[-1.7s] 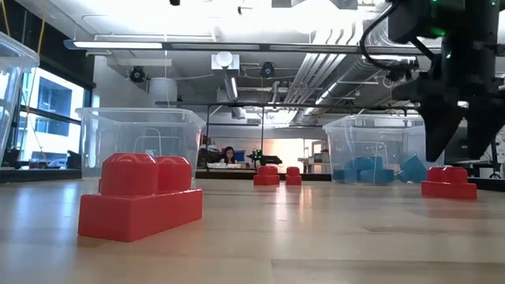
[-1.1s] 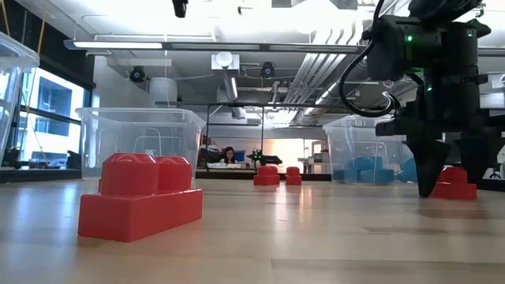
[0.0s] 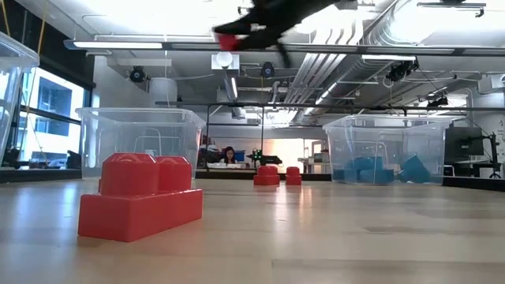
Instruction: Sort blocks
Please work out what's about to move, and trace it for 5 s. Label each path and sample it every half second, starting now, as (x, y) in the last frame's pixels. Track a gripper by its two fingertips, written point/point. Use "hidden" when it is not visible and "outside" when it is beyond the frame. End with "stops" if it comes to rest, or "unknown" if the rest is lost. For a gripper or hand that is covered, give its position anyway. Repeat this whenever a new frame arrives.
robot's right gripper: (229, 48)/(229, 48) (162, 77)/(162, 77) (163, 73)/(175, 86) (249, 89)/(263, 92) (291, 155)/(306, 151) (226, 112)/(236, 119) (180, 140)/(176, 136) (166, 162)/(164, 157) (224, 191)/(221, 189) (199, 171)/(192, 169) (191, 173)/(179, 168)

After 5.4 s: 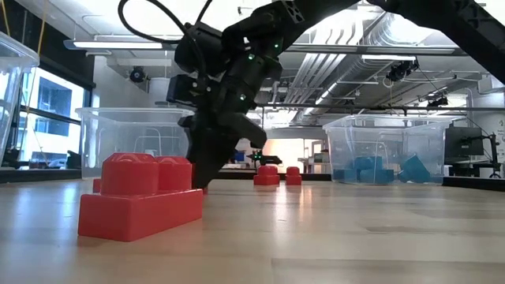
red block: (188, 181) (183, 96) hidden hidden hidden hidden hidden hidden hidden hidden hidden
robot's left gripper: outside outside outside outside outside (212, 52)/(223, 24) (158, 127)/(185, 118) (129, 163)/(161, 157) (131, 180)/(165, 171) (118, 190)/(149, 184) (195, 114)/(203, 106)
robot's right gripper: (188, 188)/(185, 187) (194, 97)/(194, 97) (181, 87)/(181, 87) (182, 77)/(191, 86) (284, 59)/(288, 67) (364, 76)/(370, 90) (368, 95)/(375, 111) (364, 95)/(371, 110) (362, 96)/(369, 110) stops

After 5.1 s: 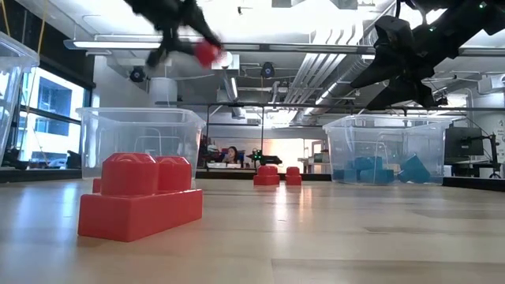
red block: (208, 53) (174, 113) (147, 161) (147, 161) (147, 161) (147, 161) (147, 161) (147, 161) hidden hidden hidden
red block: (267, 176) (267, 176) (267, 176) (267, 176) (267, 176) (267, 176) (257, 94) (168, 74) hidden hidden hidden
robot's left gripper: (214, 70)/(220, 61) (149, 96)/(160, 94) (208, 62)/(220, 52) (255, 125)/(270, 120) (256, 170)/(273, 167) (256, 184)/(272, 183) (255, 108)/(260, 106) (165, 78)/(171, 77) (150, 96)/(163, 93) (169, 42)/(165, 15) (157, 101)/(126, 96)
robot's right gripper: (359, 97)/(367, 110) (356, 95)/(365, 108) (337, 61)/(344, 79) outside/(325, 8) outside/(325, 19) (326, 1)/(326, 24) (326, 5)/(326, 27) (325, 15)/(327, 36) (325, 15)/(327, 36) (327, 26)/(329, 46) (328, 26)/(330, 46)

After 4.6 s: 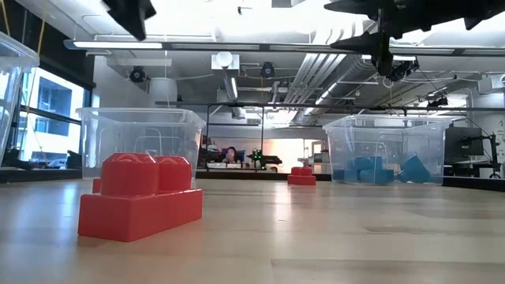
red block: (118, 182) (118, 182) (118, 182) hidden (204, 62) hidden hidden hidden hidden hidden hidden
robot's left gripper: (148, 41)/(131, 16) (163, 117)/(134, 111) (154, 180)/(125, 182) (179, 168)/(172, 168) (201, 67)/(205, 69) (186, 84)/(194, 79) (227, 33)/(230, 19) outside outside outside outside
robot's right gripper: (328, 26)/(330, 46) (328, 25)/(330, 46) (330, 28)/(331, 48) (330, 29)/(332, 50) (329, 28)/(332, 49) (325, 18)/(327, 39) (291, 74)/(300, 84) (303, 155)/(314, 158) (281, 150)/(291, 153) (296, 149)/(298, 149) (311, 165)/(311, 165)

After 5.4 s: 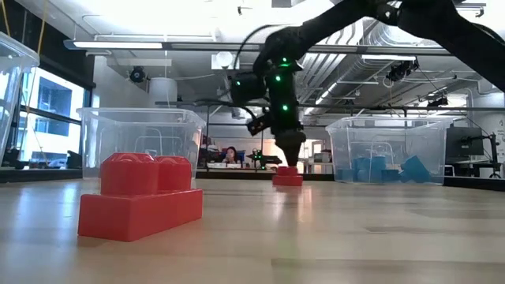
red block: (287, 177) (271, 178) (269, 179) (269, 179) (269, 179) (263, 161) (256, 144) (250, 126) (197, 85) (175, 104) (167, 162)
robot's right gripper: (292, 168)/(292, 168) (276, 170)/(276, 170) (289, 150)/(289, 150) (310, 123)/(310, 123) (273, 133)/(279, 135) (267, 161)/(284, 165) (270, 189)/(287, 191) (255, 142)/(256, 142) (194, 91)/(194, 91) (173, 87)/(177, 92) (182, 72)/(192, 85)

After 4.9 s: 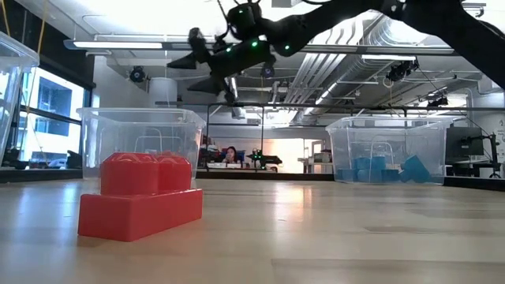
red block: hidden hidden hidden hidden hidden hidden hidden (226, 94) (170, 87) (166, 146) hidden
robot's right gripper: (176, 74)/(186, 88) (252, 91)/(259, 101) (407, 50)/(420, 78) outside outside outside (448, 132)/(449, 132) (229, 98)/(229, 98) (171, 89)/(171, 89) (169, 80)/(178, 92) (223, 78)/(230, 91)

